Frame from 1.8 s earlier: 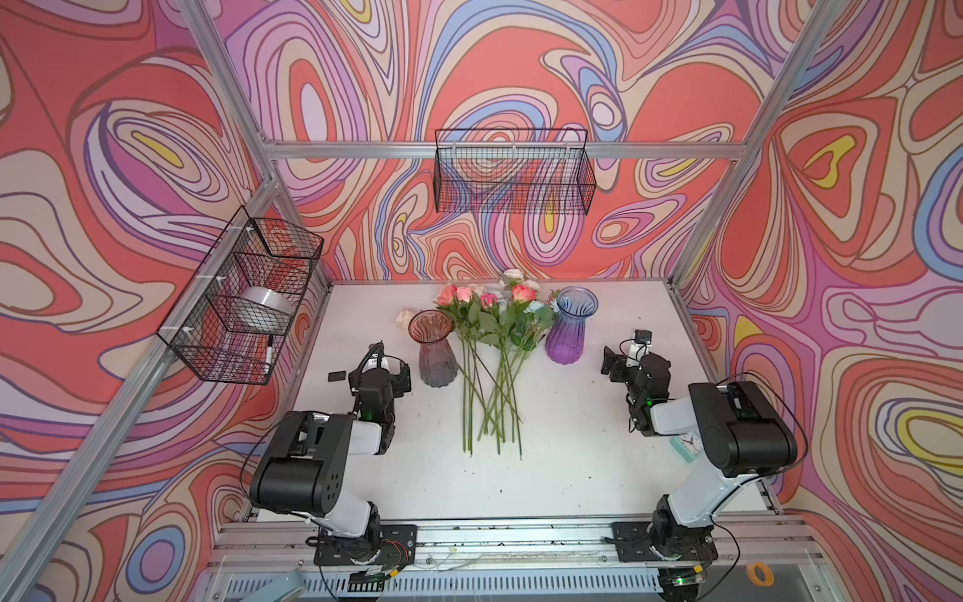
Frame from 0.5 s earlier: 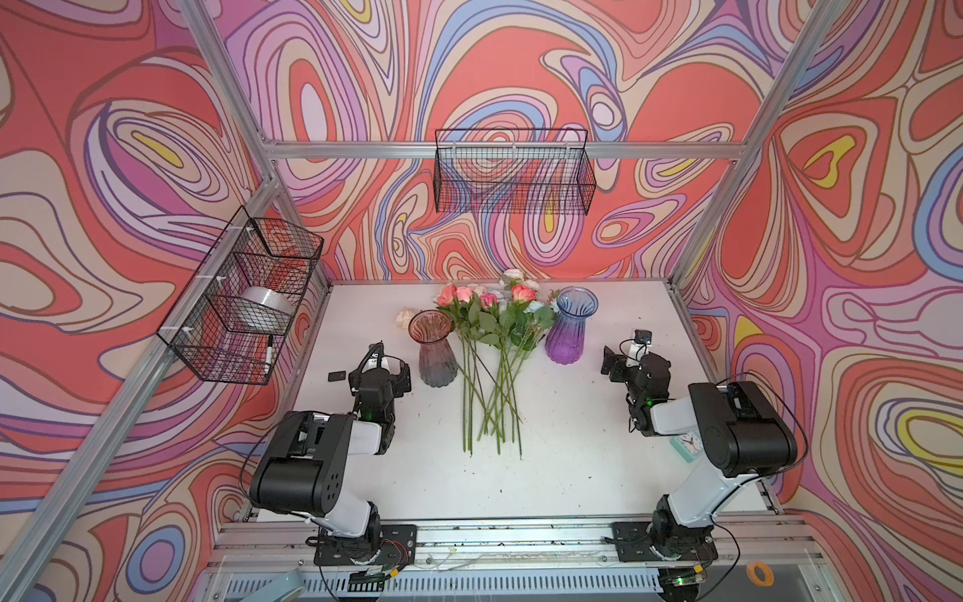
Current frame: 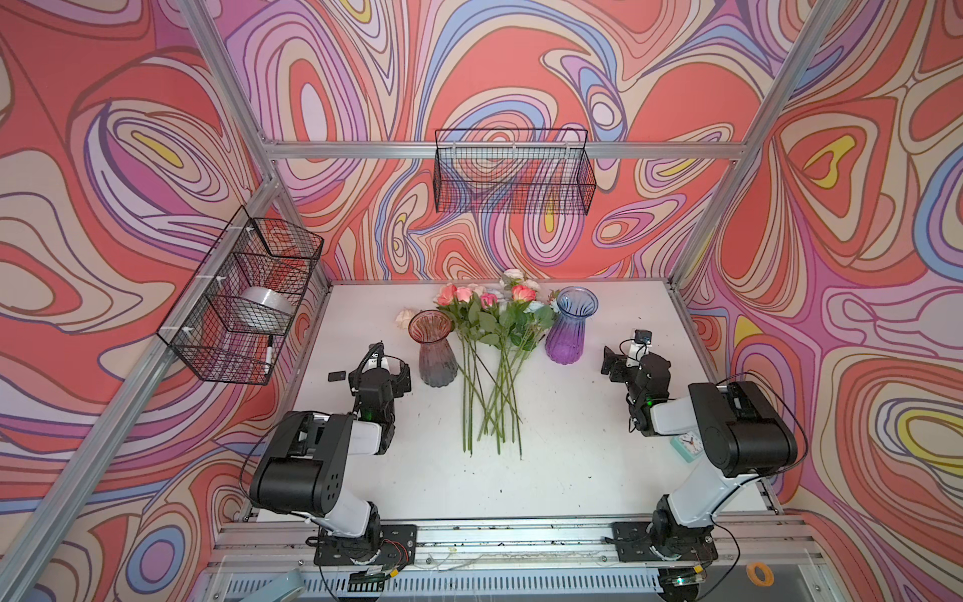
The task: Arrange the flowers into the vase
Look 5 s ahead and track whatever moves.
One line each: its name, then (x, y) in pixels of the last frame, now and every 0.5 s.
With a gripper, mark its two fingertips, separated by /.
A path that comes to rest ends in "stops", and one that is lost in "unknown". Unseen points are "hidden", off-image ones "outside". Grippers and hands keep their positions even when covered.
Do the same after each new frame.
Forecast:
robot's left gripper: (363, 367)/(400, 363) (363, 367)/(400, 363) (363, 367)/(400, 363) (363, 367)/(400, 363) (361, 367)/(398, 362) (340, 344)/(381, 336) (282, 276)/(337, 258) (362, 276)/(399, 260) (434, 292)/(455, 284) (451, 298)/(468, 291) (460, 300)/(476, 294)
robot's right gripper: (606, 348)/(638, 351) (606, 348)/(638, 351) (606, 348)/(638, 351) (605, 349)/(638, 351) (610, 347)/(644, 351) (636, 304)/(672, 316) (647, 282)/(664, 290) (621, 284)/(635, 291) (596, 295)/(609, 301) (593, 297)/(606, 301) (590, 307)/(597, 309)

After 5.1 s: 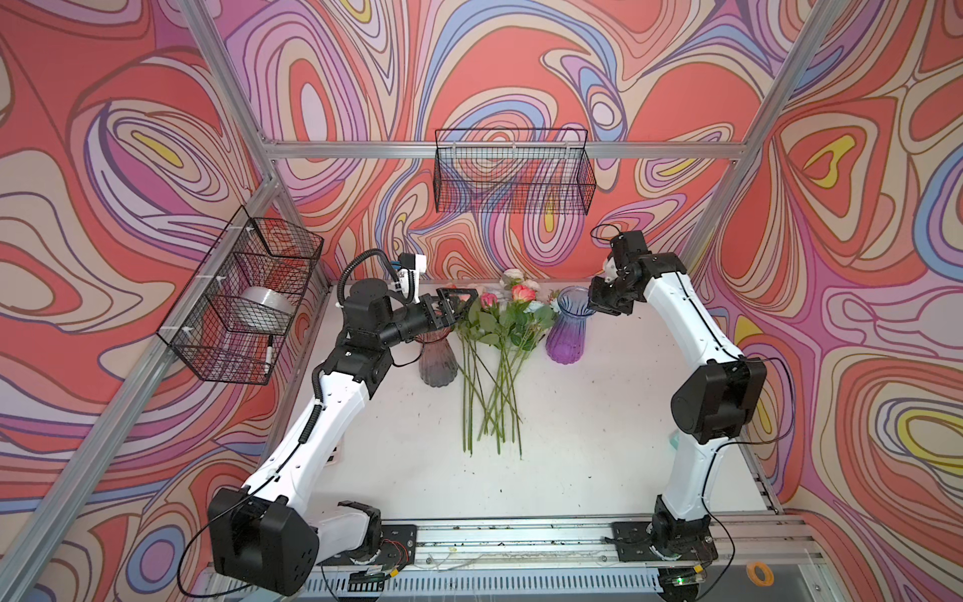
purple and blue glass vase: (569, 327) (570, 325) (581, 337) (592, 350) (600, 360) stops
light pink rose: (468, 361) (468, 361) (468, 361) (468, 361) (468, 361) (468, 361) (468, 361) (468, 361) (469, 361) (471, 361) (481, 339)
robot's left gripper: (460, 300)/(476, 294) (462, 300)/(477, 295) (472, 306)/(487, 301) (480, 310)/(495, 306) (462, 310)/(483, 307) (373, 304)/(404, 289) (361, 306)/(393, 288) (363, 307)/(394, 290) (365, 309)/(394, 290) (366, 309)/(393, 290) (382, 307)/(406, 290)
robot's right gripper: (590, 307)/(596, 309) (591, 307)/(591, 307) (623, 337)/(624, 337) (621, 343)/(631, 348) (606, 301)/(612, 302) (496, 345)/(498, 345) (479, 362)/(480, 362) (471, 379)/(473, 379) (468, 375)/(470, 375) (471, 373)/(471, 373) (483, 347)/(483, 347)

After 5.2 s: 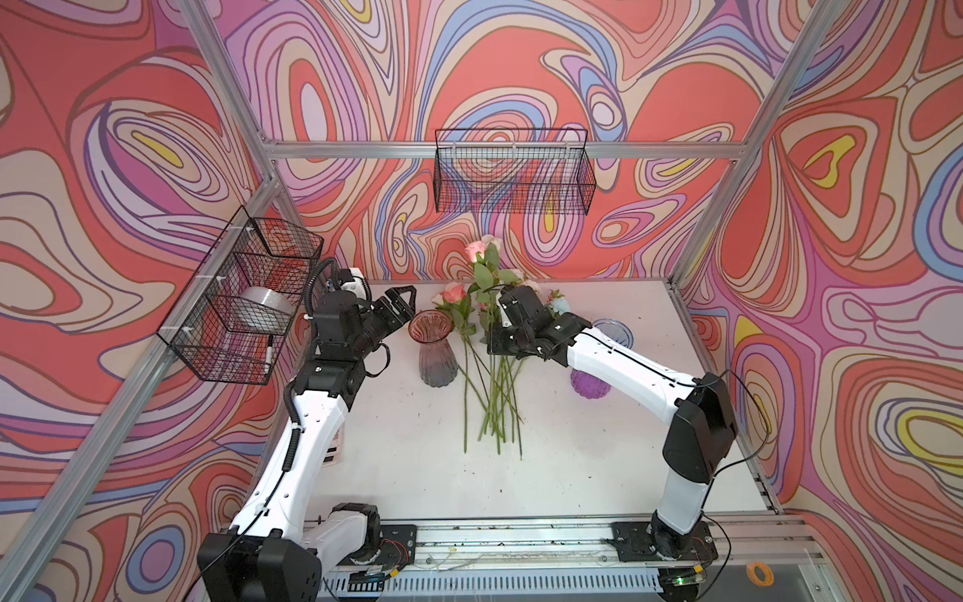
light pink rose: (486, 324) (495, 315) (503, 340) (505, 383) (506, 394) stops
cream white rose: (495, 358) (495, 358) (498, 348) (502, 335) (504, 290) (574, 217) (668, 172) (634, 234) (628, 262) (622, 287) (616, 287)
robot's left gripper: (391, 305)/(413, 289) (408, 296)/(426, 284) (414, 296)/(431, 284) (417, 297)/(433, 285) (421, 293)/(435, 284) (500, 327)/(520, 334) (531, 354)/(550, 365) (530, 356)/(549, 366) (528, 358)/(549, 368) (527, 357)/(548, 368) (502, 339)/(530, 351)
robot's right gripper: (488, 340)/(488, 340) (501, 335)/(501, 335) (502, 335)/(502, 335) (503, 357)/(503, 357) (505, 346)/(505, 346) (551, 266)/(551, 266) (638, 247)/(638, 247) (619, 295)/(619, 295) (616, 311)/(616, 311) (615, 318)/(625, 319) (618, 296)/(620, 296)

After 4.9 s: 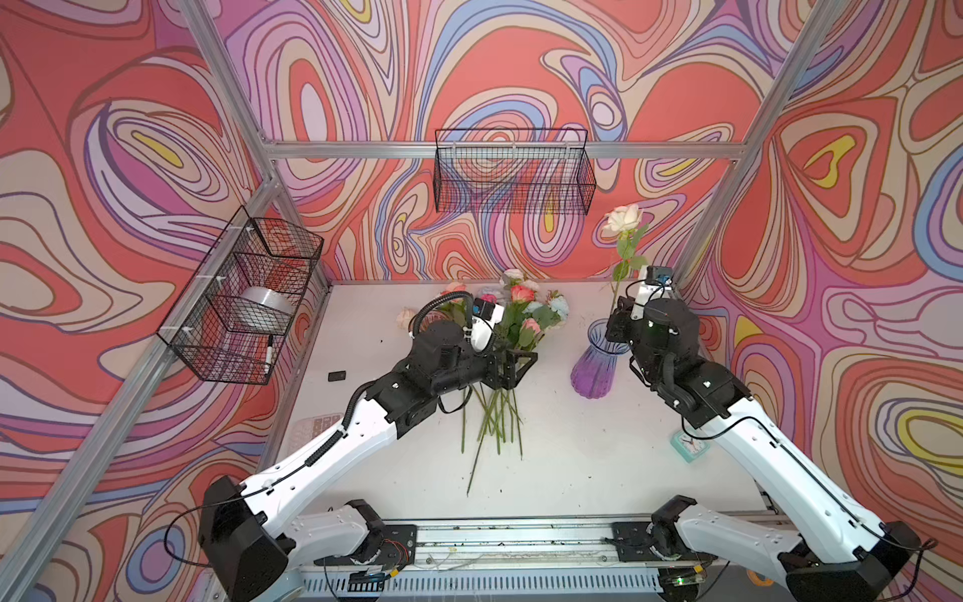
light pink rose: (506, 394) (506, 394) (506, 394) (505, 394) (504, 393) (509, 388) (512, 379) (516, 357) (527, 328) (578, 278) (629, 229)
robot's left gripper: (510, 345)/(536, 357) (421, 316)/(462, 314) (387, 324)/(426, 312) (394, 323)/(432, 313) (397, 324)/(435, 314) (398, 323)/(436, 314) (410, 321)/(447, 314) (414, 324)/(447, 317) (423, 322)/(455, 316) (476, 321)/(500, 324) (525, 353)/(544, 363)
robot's right gripper: (620, 300)/(624, 300) (547, 329)/(550, 329) (521, 353)/(526, 355) (506, 362)/(510, 364) (508, 357)/(511, 358) (510, 349)/(510, 349) (514, 335)/(514, 335) (511, 316)/(511, 316) (520, 290)/(520, 290) (542, 258)/(542, 258) (613, 213)/(613, 213)

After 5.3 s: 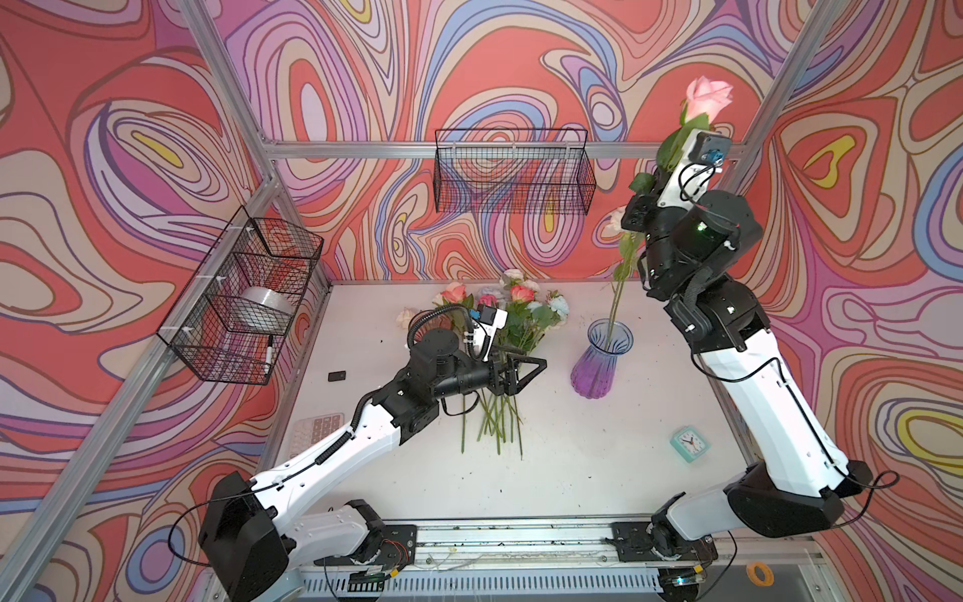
light pink rose: (659, 199) (641, 241) (632, 292) stops
bright pink rose: (469, 355) (469, 355) (469, 355) (469, 355) (469, 355) (469, 355) (469, 355) (469, 355) (481, 340) (489, 318) (497, 294)
robot's left gripper: (527, 355)/(545, 365) (527, 355)/(545, 365) (528, 356)/(546, 366) (523, 355)/(544, 366) (489, 333)/(518, 343) (407, 321)/(447, 316) stops
robot's right gripper: (658, 171)/(658, 171) (651, 199)/(651, 199) (640, 261)/(646, 262) (639, 261)/(655, 264) (610, 260)/(624, 262) (509, 339)/(516, 339) (480, 356)/(483, 355) (473, 371)/(477, 370) (482, 356)/(482, 356) (491, 335)/(491, 335) (505, 328)/(505, 328)

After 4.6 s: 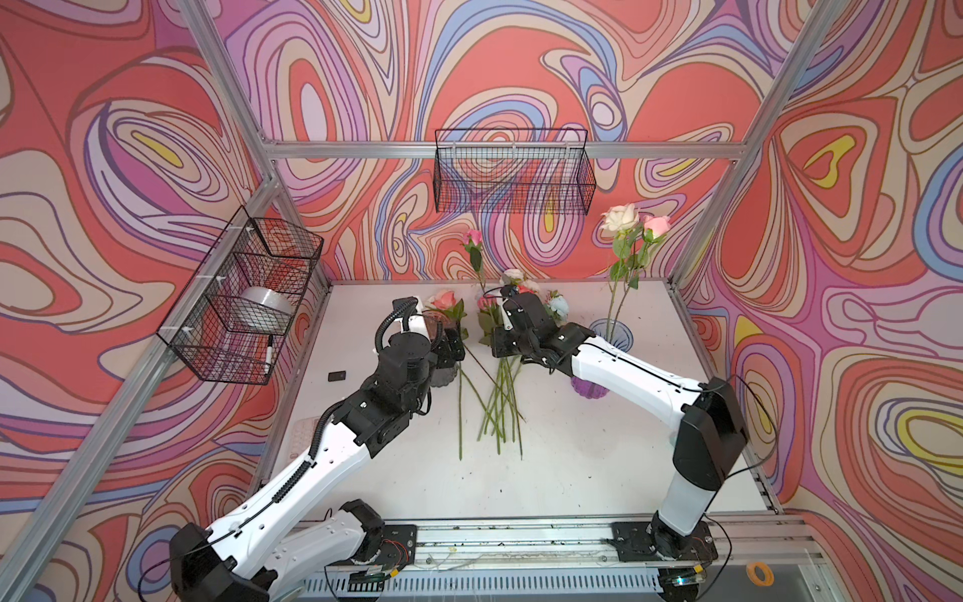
bright pink rose: (491, 313) (498, 289) (528, 233) (601, 214) (674, 196) (656, 234) (637, 272) (626, 295) stops
robot's left gripper: (420, 325)/(457, 321) (411, 321)/(450, 317) (455, 323)/(489, 330) (504, 338)/(526, 349) (506, 340)/(528, 351) (508, 341)/(529, 352) (508, 341)/(529, 352) (506, 341)/(528, 352) (488, 331)/(516, 342) (424, 319)/(465, 319) (366, 333)/(407, 311)
robot's right gripper: (494, 335)/(494, 335) (509, 325)/(509, 325) (536, 291)/(536, 291) (603, 239)/(603, 239) (645, 258)/(645, 258) (639, 280)/(639, 280) (619, 303)/(630, 305) (631, 301)/(645, 304) (612, 309)/(622, 310) (536, 326)/(542, 325) (485, 360)/(488, 359)

